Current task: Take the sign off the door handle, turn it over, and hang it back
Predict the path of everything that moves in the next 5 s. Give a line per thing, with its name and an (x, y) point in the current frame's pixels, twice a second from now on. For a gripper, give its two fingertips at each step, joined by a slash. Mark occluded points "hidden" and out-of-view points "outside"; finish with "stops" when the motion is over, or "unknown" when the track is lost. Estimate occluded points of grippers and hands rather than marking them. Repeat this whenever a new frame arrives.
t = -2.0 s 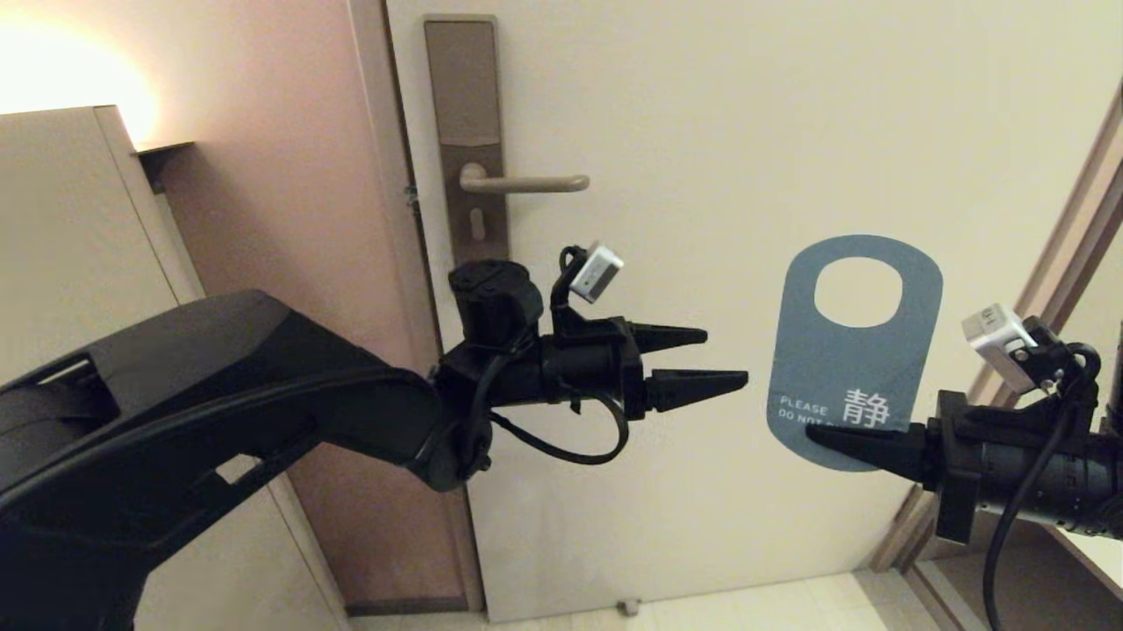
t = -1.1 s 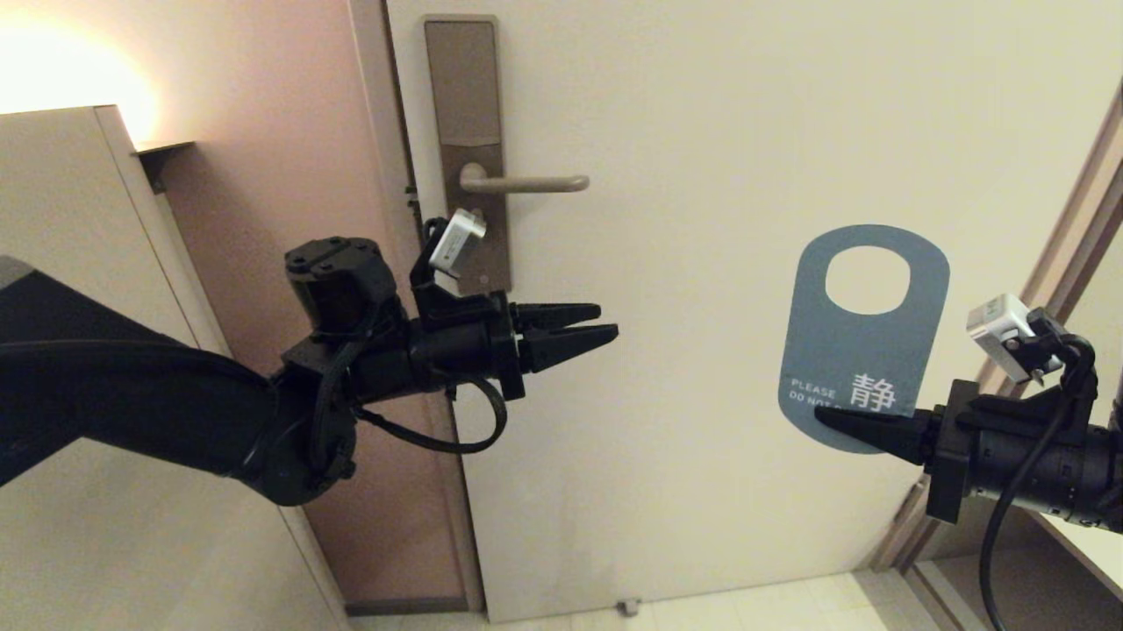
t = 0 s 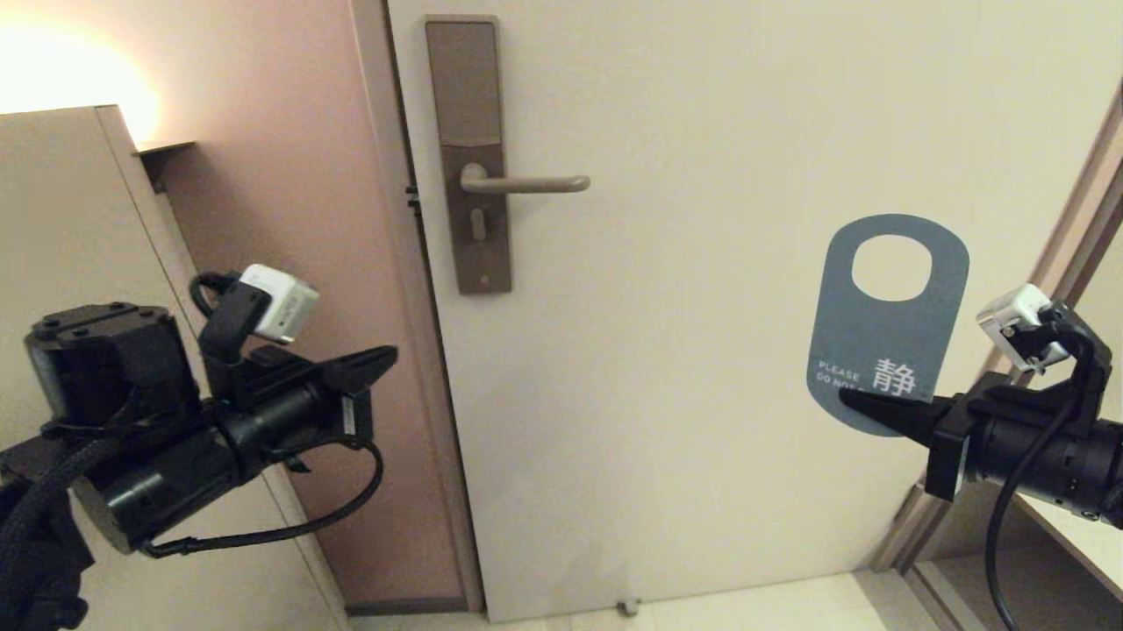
blue and white door hanger sign: (888, 324) (891, 320) (912, 310) (915, 309) (911, 313) (914, 317) (921, 303) (908, 245) (849, 208) (761, 201) (705, 195)
robot's left gripper: (387, 357)/(388, 358) (221, 406)/(223, 407) (125, 485)/(127, 485) (70, 607)/(73, 607) outside outside outside stops
robot's right gripper: (844, 390)/(845, 389) (845, 385)/(846, 384) (861, 376)/(863, 375) (865, 375)/(866, 373) (863, 380)/(864, 378) (863, 385)/(865, 384) (869, 376)/(870, 375) (851, 324)/(852, 322) (798, 289)/(800, 288) (723, 275)/(724, 274) (667, 264)/(669, 263)

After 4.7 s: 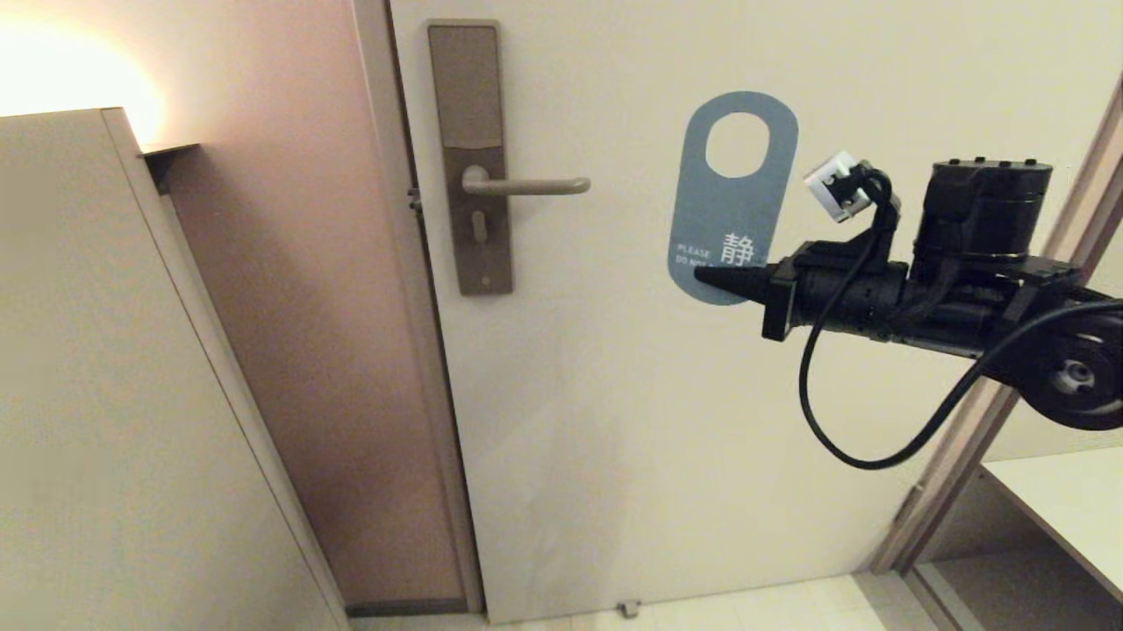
blue and white door hanger sign: (732, 198) (691, 194) (651, 189) (639, 200) (623, 207) (617, 217) (611, 228) (601, 228) (583, 232) (561, 233) (553, 241)
robot's right gripper: (699, 267)/(700, 266) (661, 258)/(662, 257) (630, 249)/(631, 248) (625, 255)/(627, 254) (610, 258)/(612, 257) (600, 266)/(602, 265) (598, 277)/(600, 276) (590, 276)/(591, 275) (578, 282)/(580, 281) (559, 279)/(561, 278) (549, 285)/(553, 282)

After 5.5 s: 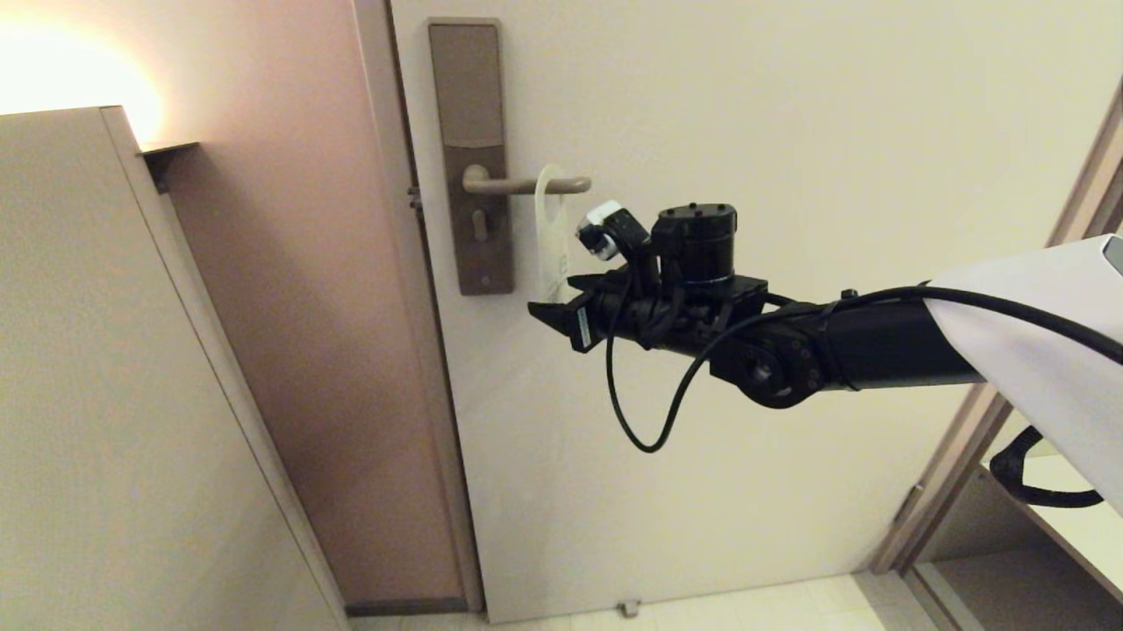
robot's right gripper: (532, 300)/(572, 275) (548, 292)/(602, 261) (561, 296)/(620, 262) (583, 284)/(602, 272) (595, 281)/(596, 280) (656, 277)/(657, 276) (767, 272)/(768, 272) (907, 321)/(909, 321) (1046, 436)/(1049, 436) (1117, 561)/(1119, 561) outside

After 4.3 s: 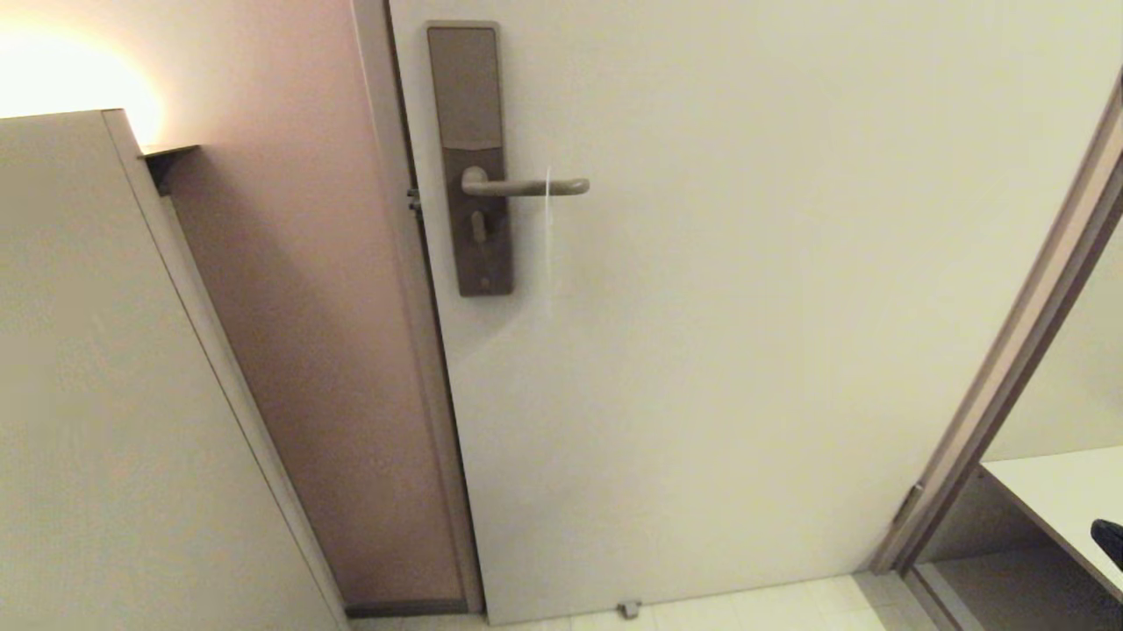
robot's left gripper: outside outside outside outside outside outside outside (109, 476)/(111, 477) (279, 320)/(280, 321) (427, 249)/(429, 250) (516, 279)/(517, 279)
robot's right gripper: (1099, 524)/(1101, 524) outside outside outside outside stops

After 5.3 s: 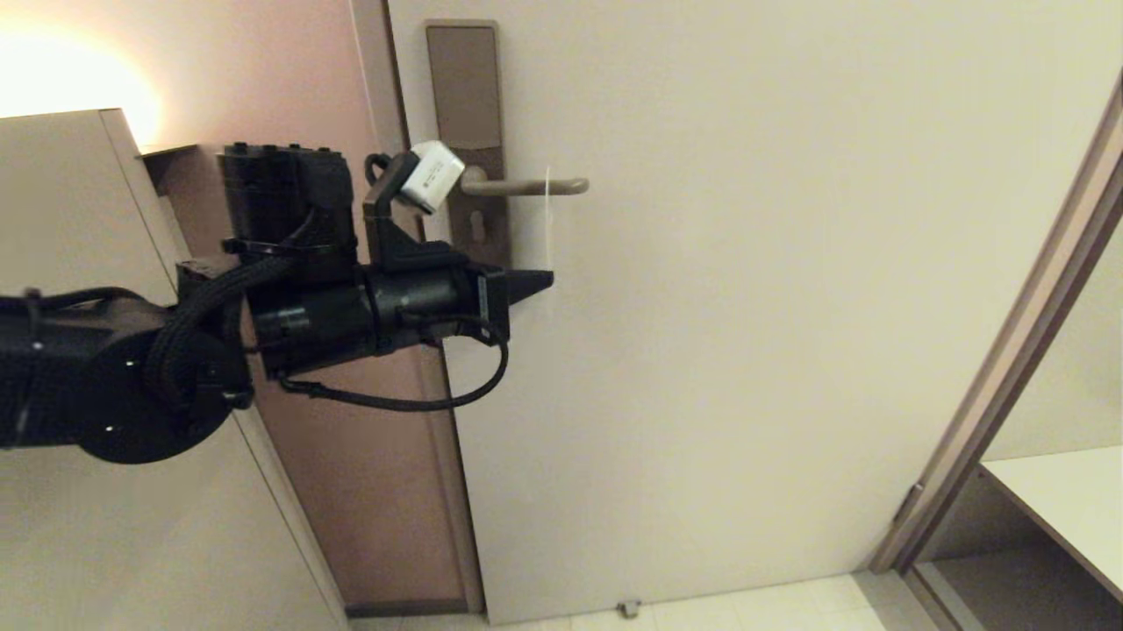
robot's left gripper: (545, 281)/(547, 282) (580, 281)/(581, 282) (586, 282)/(588, 282) (579, 277)/(581, 277) (570, 276)/(572, 277) (568, 276)/(569, 277) (575, 274)/(576, 274) (606, 277)/(608, 278) (606, 265)/(608, 265) (595, 258)/(597, 258) (569, 253)/(570, 253)

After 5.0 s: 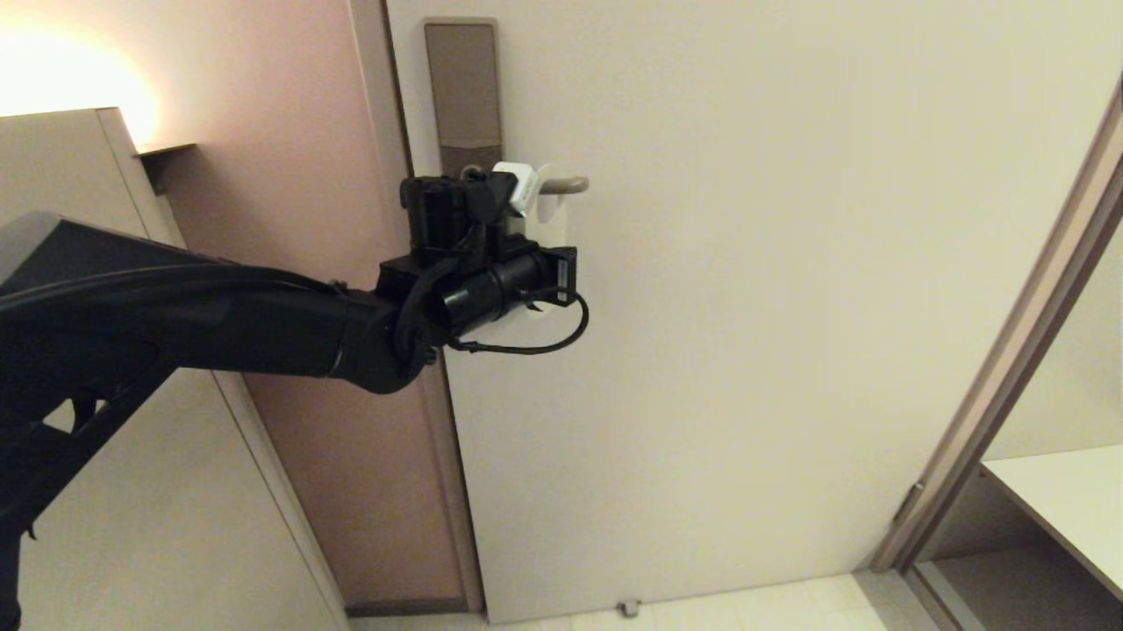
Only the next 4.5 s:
blue and white door hanger sign: (544, 242) (522, 240) (500, 237) (489, 229) (485, 228) (480, 232) stops
robot's left gripper: (569, 253)/(570, 253) (545, 248)/(546, 248) (531, 244)/(532, 244) (504, 238)/(506, 238) (495, 245)/(496, 245) (479, 243)/(481, 244) (464, 230)/(465, 230) (452, 246)/(454, 246) (434, 283)/(435, 283) (393, 317)/(395, 317)

